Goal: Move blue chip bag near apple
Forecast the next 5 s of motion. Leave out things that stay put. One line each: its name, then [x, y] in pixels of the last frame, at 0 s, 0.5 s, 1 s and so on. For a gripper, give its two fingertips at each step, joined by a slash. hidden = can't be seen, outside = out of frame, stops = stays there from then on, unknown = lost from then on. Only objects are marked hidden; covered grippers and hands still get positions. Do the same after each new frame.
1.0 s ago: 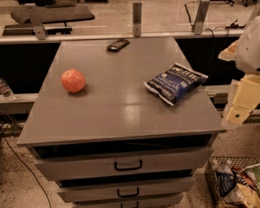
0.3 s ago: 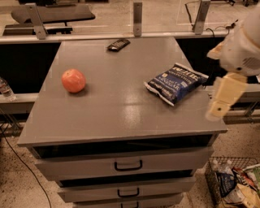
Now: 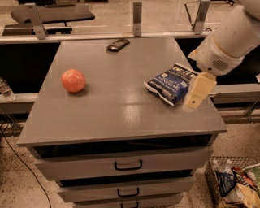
blue chip bag: [175, 84] [175, 84] [172, 81] [166, 78] [160, 74] [160, 59] [145, 58] [123, 58] [104, 61] [101, 67] [97, 72]
robot gripper: [187, 110]/[189, 56] [171, 108]/[177, 61] [162, 101]/[168, 64] [157, 92]/[161, 67] [152, 82]/[154, 71] [151, 64]/[153, 53] [139, 63]/[141, 52] [122, 64]/[122, 51] [106, 65]/[103, 53] [105, 71]/[100, 59] [103, 75]/[97, 63]

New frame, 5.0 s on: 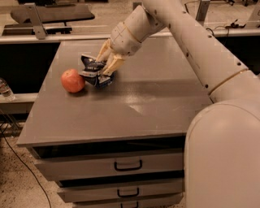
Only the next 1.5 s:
blue chip bag: [97, 72] [95, 76] stops
red apple: [73, 81] [70, 82] stops
robot gripper: [103, 75]/[97, 63] [105, 83]/[92, 58] [115, 81]/[97, 41] [126, 76]/[104, 25]

